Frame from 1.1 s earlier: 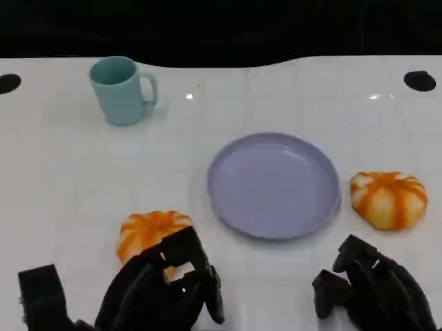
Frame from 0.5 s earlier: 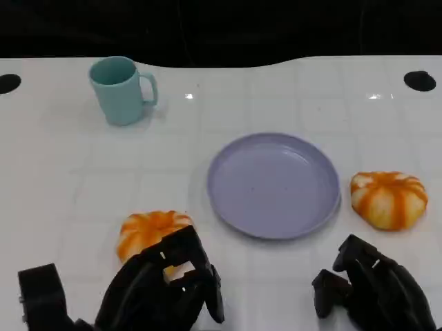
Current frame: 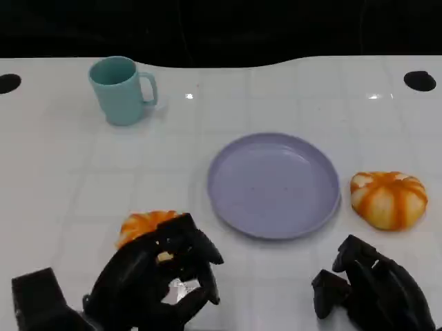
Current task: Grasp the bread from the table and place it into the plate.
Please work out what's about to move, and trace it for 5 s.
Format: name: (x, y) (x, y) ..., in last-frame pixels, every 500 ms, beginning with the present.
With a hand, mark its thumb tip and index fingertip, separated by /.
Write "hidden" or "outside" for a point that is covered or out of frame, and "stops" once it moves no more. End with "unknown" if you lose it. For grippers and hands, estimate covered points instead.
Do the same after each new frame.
orange striped bread roll: (157, 245) (157, 245) (157, 245) (160, 244) (162, 237) (168, 211) (201, 167) (250, 156) (273, 167) (278, 190) (280, 199)
left black robot hand: (208, 292)/(221, 262) (178, 291)/(202, 194) (151, 285)/(185, 198) (147, 282)/(179, 215) (154, 269)/(178, 217) (164, 239)/(178, 195) (199, 197)/(209, 148) (245, 185)/(259, 137) (262, 193)/(280, 140) (256, 209)/(278, 141) (253, 216)/(267, 161)

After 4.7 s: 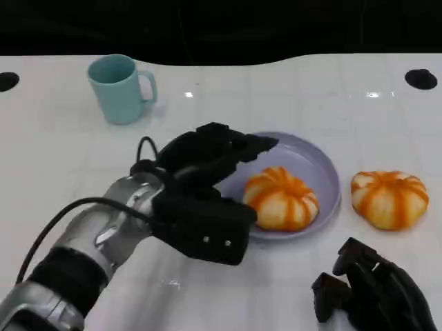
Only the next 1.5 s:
left black robot hand: (254, 216)/(277, 141) (253, 216)/(261, 174) (207, 248)/(224, 292) (204, 266)/(214, 318)

